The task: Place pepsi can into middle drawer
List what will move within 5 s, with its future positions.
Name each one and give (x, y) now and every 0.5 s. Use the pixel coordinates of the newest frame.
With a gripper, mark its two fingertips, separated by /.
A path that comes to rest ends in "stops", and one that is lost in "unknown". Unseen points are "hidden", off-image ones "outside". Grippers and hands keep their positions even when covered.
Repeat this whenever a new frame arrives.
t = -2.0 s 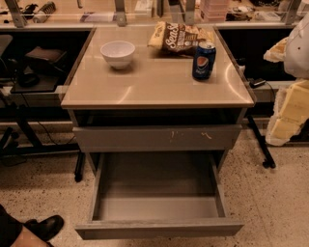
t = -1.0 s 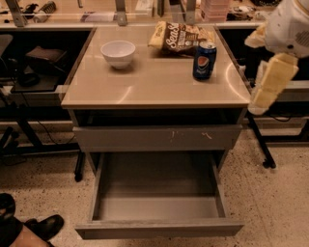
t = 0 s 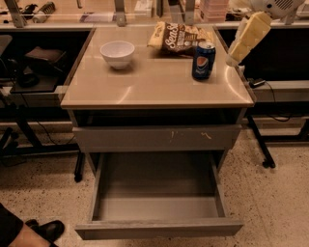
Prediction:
robot gripper: (231, 64)/(230, 54) (228, 61)/(228, 51) (225, 55)/(225, 45) (222, 55)/(223, 45) (220, 64)/(221, 54) (214, 72)/(215, 61) (199, 76)/(203, 63) (197, 75)/(201, 62) (189, 73)/(195, 59) (190, 70)/(195, 59) (191, 68)/(195, 59)

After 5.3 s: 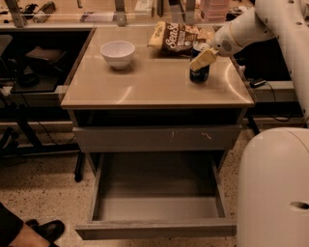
blue pepsi can: (200, 63) (210, 76) (220, 88) (228, 99) (233, 105) (237, 110) (249, 125) (240, 133) (222, 150) (209, 165) (207, 166)
robot gripper: (192, 67)/(195, 58) (201, 79)/(205, 68) (211, 91)/(215, 79) (218, 102)/(223, 87) (221, 109)/(227, 93) (224, 117)/(231, 98) (233, 130)/(240, 112) (225, 138)/(232, 120) (208, 156)/(217, 138) (195, 169)/(204, 153) (194, 170)/(203, 154)

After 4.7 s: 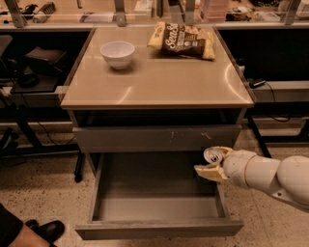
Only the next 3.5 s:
blue pepsi can: (209, 165) (206, 166) (197, 172) (188, 178) (182, 185) (178, 191) stops
robot gripper: (195, 168)/(204, 152) (193, 171)/(202, 155) (185, 176)/(194, 161) (177, 182)/(185, 168) (171, 188)/(180, 174) (167, 193)/(175, 180) stops

